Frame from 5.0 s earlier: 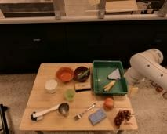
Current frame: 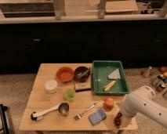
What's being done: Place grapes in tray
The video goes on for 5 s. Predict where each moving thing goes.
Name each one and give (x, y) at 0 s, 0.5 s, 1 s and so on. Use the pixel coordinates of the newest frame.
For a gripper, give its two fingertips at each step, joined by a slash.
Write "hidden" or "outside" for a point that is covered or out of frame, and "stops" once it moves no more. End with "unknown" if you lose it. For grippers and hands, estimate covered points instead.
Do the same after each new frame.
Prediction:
robot's right gripper: (125, 127)/(118, 105) (123, 127)/(117, 106) (123, 129)/(116, 107) (122, 130)/(115, 108) (121, 129)/(116, 111) (121, 127)/(116, 114) (119, 124)/(117, 117) (119, 118)/(119, 116) (122, 122)/(117, 111) (126, 128)/(117, 107) (127, 129)/(117, 107)

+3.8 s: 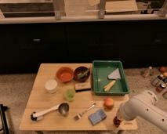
bunch of dark red grapes: (121, 118) (121, 117) (121, 117) (121, 117) (121, 115) (121, 114) (121, 113) (121, 111) (122, 110) (122, 109) (122, 108)
robot's right gripper: (120, 120)/(118, 114) (125, 126)/(117, 108) (127, 129)/(118, 107) (127, 129)/(118, 108) (128, 130)/(120, 109) (127, 129)/(120, 113) (125, 125)/(122, 118) (124, 122)/(123, 120) (125, 121)/(124, 119) (125, 119)/(124, 117) (125, 115)/(125, 114)

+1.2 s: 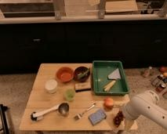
bunch of dark red grapes: (121, 117) (121, 116) (121, 115) (121, 113) (121, 112) (121, 111) (122, 110) (122, 108) (122, 107) (122, 106) (122, 105)
robot's right gripper: (127, 129)/(117, 107) (128, 130)/(119, 109) (128, 130)/(119, 110) (126, 126)/(121, 115) (124, 123)/(123, 120) (124, 122)/(123, 120) (124, 121)/(123, 118) (125, 117)/(125, 115) (126, 114)/(125, 112) (125, 108)/(124, 106) (125, 103)/(124, 101)

